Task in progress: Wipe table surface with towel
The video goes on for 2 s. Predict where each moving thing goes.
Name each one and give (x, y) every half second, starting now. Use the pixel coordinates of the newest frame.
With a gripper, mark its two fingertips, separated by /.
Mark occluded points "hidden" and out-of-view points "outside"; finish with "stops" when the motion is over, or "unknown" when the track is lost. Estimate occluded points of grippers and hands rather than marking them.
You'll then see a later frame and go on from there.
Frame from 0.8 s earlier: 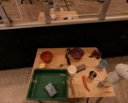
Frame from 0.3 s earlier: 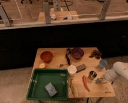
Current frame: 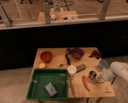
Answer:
small blue-gray towel: (95, 80) (93, 84) (96, 89) (99, 91) (102, 90)
robot's right gripper: (98, 81)/(98, 79) (95, 84)/(95, 81) (98, 91)/(98, 88) (102, 92)/(101, 90) (105, 90)/(105, 88)

